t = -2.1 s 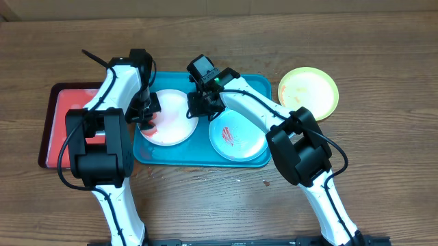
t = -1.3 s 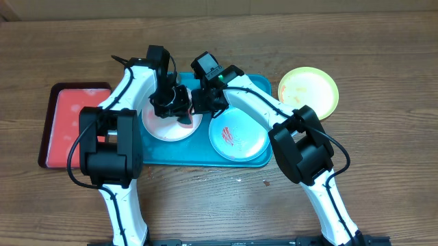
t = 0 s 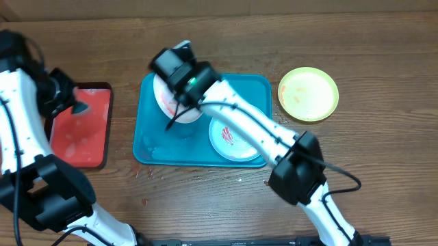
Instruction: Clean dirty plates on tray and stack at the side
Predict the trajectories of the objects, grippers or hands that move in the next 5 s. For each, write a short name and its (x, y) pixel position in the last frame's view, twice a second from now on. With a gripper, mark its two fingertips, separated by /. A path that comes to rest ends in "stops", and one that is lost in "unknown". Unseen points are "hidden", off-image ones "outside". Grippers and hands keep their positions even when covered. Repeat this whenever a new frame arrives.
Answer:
pale pink plate: (179, 97) (168, 74) (186, 88) (250, 70) (295, 69) (309, 93) stops
light blue plate: (240, 132) (240, 132) (240, 132) (240, 132) (240, 132) (240, 132) (240, 132) (240, 132) (233, 129) (226, 127) (220, 124)
green and red sponge: (78, 107) (65, 111) (65, 111) (65, 110) (64, 109) (64, 109) (64, 109) (64, 109) (86, 100) (108, 91) (129, 82)
robot's left gripper: (76, 102)/(77, 102) (61, 109)/(61, 108) (62, 108)/(62, 108) (62, 107)/(62, 107) (62, 106)/(62, 105) (62, 106)/(62, 105) (62, 106)/(62, 105) (61, 104)/(61, 104) (67, 101)/(67, 101) (79, 96)/(79, 95) (131, 82)/(131, 82)
robot's right gripper: (205, 76)/(205, 76) (177, 65)/(177, 65) (190, 69)/(190, 69) (272, 51)/(272, 51) (345, 86)/(345, 86) (310, 88)/(333, 98) (251, 115)/(271, 106) (256, 122)/(265, 116) (254, 123)/(261, 120) (262, 124)/(262, 124) (248, 122)/(254, 122)

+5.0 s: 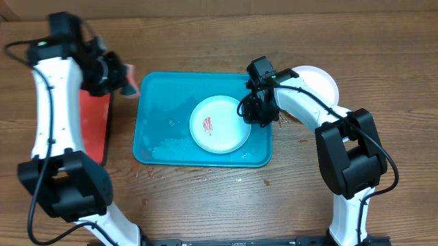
light blue plate: (220, 124) (213, 124) (207, 124) (202, 124) (202, 124) (202, 124) (202, 124) (203, 121) (207, 114) (208, 107) (213, 88)
green and red sponge: (129, 82) (161, 97) (192, 113) (203, 124) (182, 127) (198, 124) (196, 124) (153, 111) (115, 108) (91, 131) (80, 138)
robot's left gripper: (131, 82)/(131, 82) (180, 92)/(180, 92) (213, 115)/(213, 115) (207, 125)/(207, 125) (175, 126)/(176, 126) (206, 115)/(206, 115) (186, 123)/(186, 123) (154, 99)/(154, 99) (93, 112)/(93, 111) (77, 138)/(88, 126) (77, 120)/(79, 118)
robot's right gripper: (248, 122)/(254, 122) (249, 123)/(250, 123) (234, 125)/(234, 125) (234, 127)/(234, 127) (233, 127)/(233, 127) (233, 127)/(233, 127) (234, 128)/(234, 128) (236, 127)/(236, 127) (230, 102)/(230, 102) (234, 97)/(234, 97) (239, 83)/(239, 83)

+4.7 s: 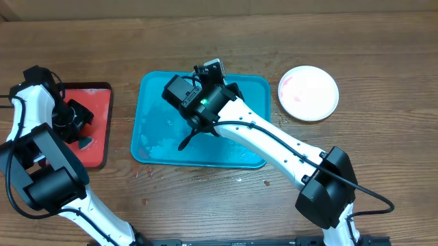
light blue plate: (209, 104) (216, 77) hidden hidden (311, 93) stops
robot's left gripper: (79, 139)/(91, 125) (66, 120)/(84, 99) (65, 122)/(87, 96) stops
robot's right gripper: (236, 95)/(236, 95) (233, 71)/(233, 71) (217, 80)/(217, 80) (322, 75)/(322, 75) (331, 92)/(351, 103) (334, 96)/(357, 109) (325, 124)/(360, 141) (327, 117)/(362, 133) (302, 131)/(337, 126) (297, 144)/(329, 134) (311, 141)/(345, 134)

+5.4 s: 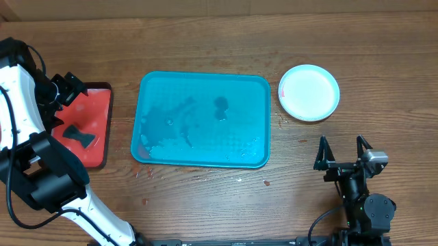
robot's left gripper: (65, 122)/(87, 95) (65, 122)/(87, 95) (65, 122)/(87, 95) (65, 122)/(87, 95) (79, 88)/(112, 71) (112, 137)/(152, 138) (116, 140)/(155, 142) (111, 144)/(149, 142) (102, 150)/(137, 141) (105, 149)/(142, 142) (112, 146)/(149, 143)

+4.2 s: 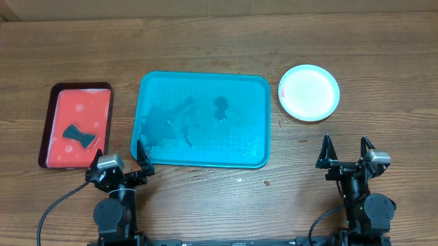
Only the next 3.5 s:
robot's left gripper: (102, 150)/(138, 141) (107, 148)/(144, 143) (112, 146)/(149, 143) stops

